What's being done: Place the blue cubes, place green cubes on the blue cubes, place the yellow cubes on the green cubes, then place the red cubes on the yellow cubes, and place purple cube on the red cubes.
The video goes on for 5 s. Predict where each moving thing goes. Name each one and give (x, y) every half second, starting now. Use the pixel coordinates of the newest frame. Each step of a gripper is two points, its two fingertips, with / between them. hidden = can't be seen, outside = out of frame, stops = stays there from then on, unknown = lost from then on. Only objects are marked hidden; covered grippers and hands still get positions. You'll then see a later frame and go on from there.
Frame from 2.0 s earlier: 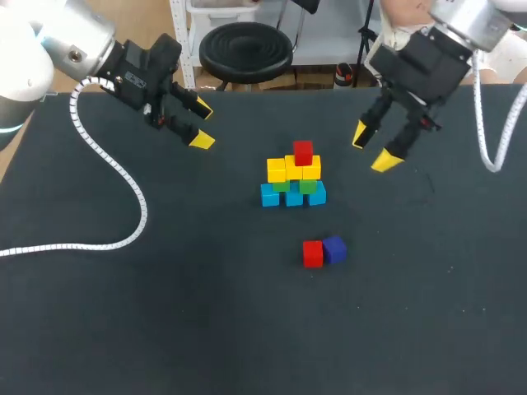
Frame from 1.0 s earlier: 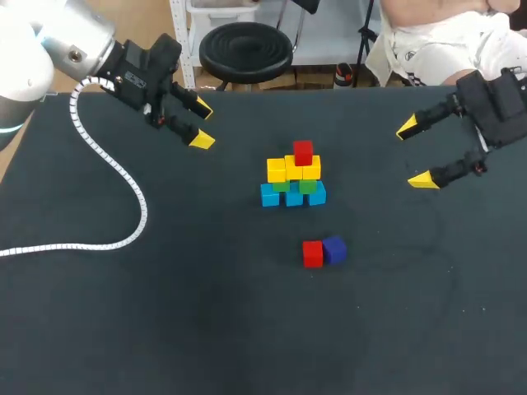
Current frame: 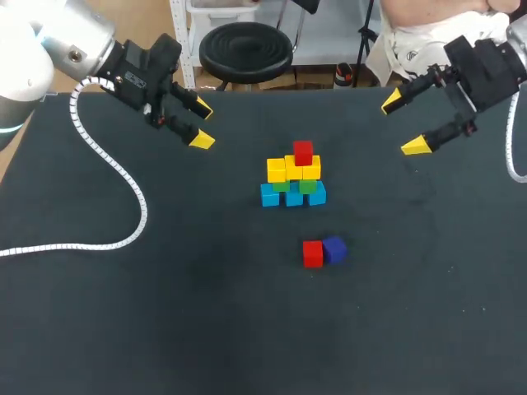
robot's left gripper: (209, 116)/(210, 143) (216, 117)/(216, 147) (225, 177)/(228, 215) (256, 211)/(253, 251) (259, 207)/(258, 246) (289, 260)/(294, 309) (302, 244)/(307, 287) (306, 236)/(311, 278) (314, 238)/(319, 277) (312, 244)/(318, 273) (312, 245)/(320, 282)

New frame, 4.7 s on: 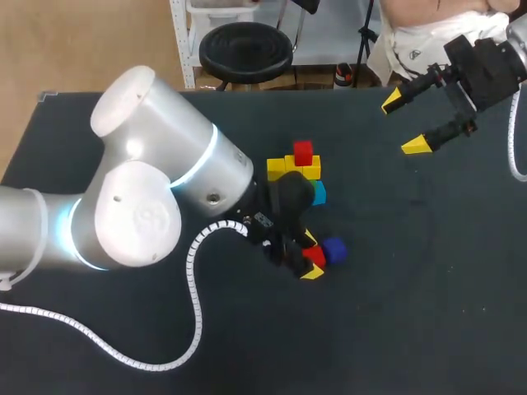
red cube: (314, 258) (313, 257) (312, 257) (312, 257) (313, 258) (313, 260) (306, 253) (297, 242) (292, 212) (287, 181) (287, 167)
robot's left gripper: (312, 247)/(317, 273) (310, 239)/(320, 277) (300, 244)/(315, 280) (303, 244)/(317, 277) (309, 252)/(317, 274) (308, 255)/(312, 269) (299, 242)/(301, 258) (293, 236)/(294, 252) (288, 197)/(289, 213) (281, 166)/(283, 181) (284, 157)/(286, 171)

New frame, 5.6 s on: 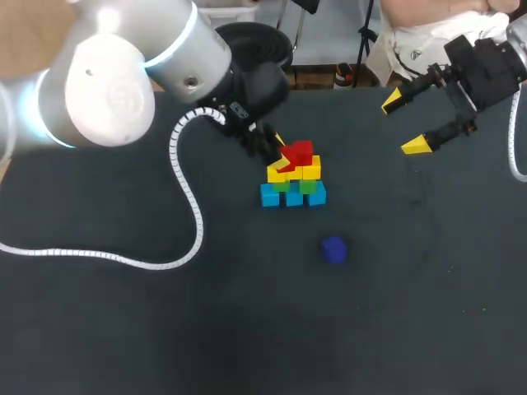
robot's left gripper: (281, 150)/(284, 163) (281, 150)/(284, 163) (280, 143)/(283, 156) (275, 142)/(278, 153) (280, 146)/(282, 158) (277, 144)/(279, 155) (277, 143)/(279, 154) (280, 145)/(281, 155) stops

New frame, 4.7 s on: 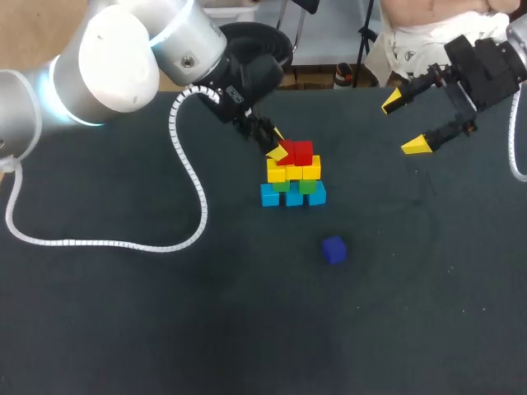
robot's left gripper: (280, 145)/(282, 155) (281, 145)/(283, 155) (281, 146)/(283, 156) (281, 140)/(285, 160) (279, 124)/(286, 153) (262, 125)/(270, 154) (251, 125)/(258, 154) stops
robot's right gripper: (402, 148)/(385, 111) (402, 148)/(385, 111) (402, 148)/(385, 111) (402, 148)/(385, 111) (402, 148)/(385, 111) (402, 148)/(384, 111) (402, 148)/(385, 111) (402, 148)/(385, 111) (400, 187)/(380, 154) (388, 247)/(366, 207) (372, 262)/(343, 227)

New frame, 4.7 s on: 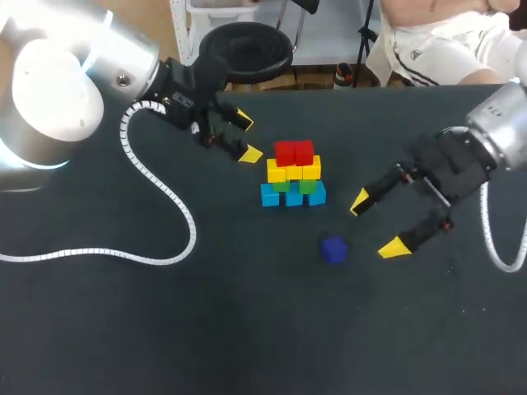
purple cube: (334, 250) (334, 250) (334, 250) (334, 250) (334, 250) (334, 250) (334, 250) (334, 250) (334, 250) (335, 247) (337, 239)
robot's right gripper: (380, 253)/(354, 214) (367, 265)/(337, 231) (372, 261)/(342, 227) (364, 273)/(335, 236) (350, 266)/(321, 231) (352, 269)/(326, 234) (351, 272)/(327, 235) (347, 264)/(324, 231) (342, 260)/(327, 239) (337, 254)/(330, 242) (340, 240)/(333, 228)

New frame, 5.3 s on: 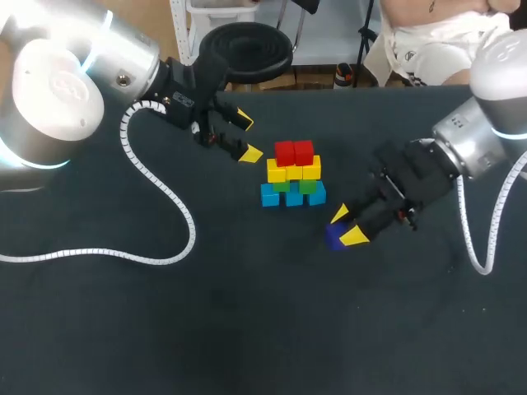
purple cube: (338, 236) (338, 236) (329, 224) (318, 182) (311, 157) (307, 149) (306, 146) (304, 145) (301, 145) (297, 143) (296, 140)
robot's right gripper: (342, 240)/(335, 228) (342, 241)/(335, 228) (331, 226)/(324, 213) (319, 183)/(315, 171) (309, 153)/(307, 141) (308, 152)/(305, 140) (307, 146)/(305, 134) (303, 147)/(302, 136) (302, 147)/(300, 137) (298, 145)/(296, 135) (297, 143)/(295, 134)

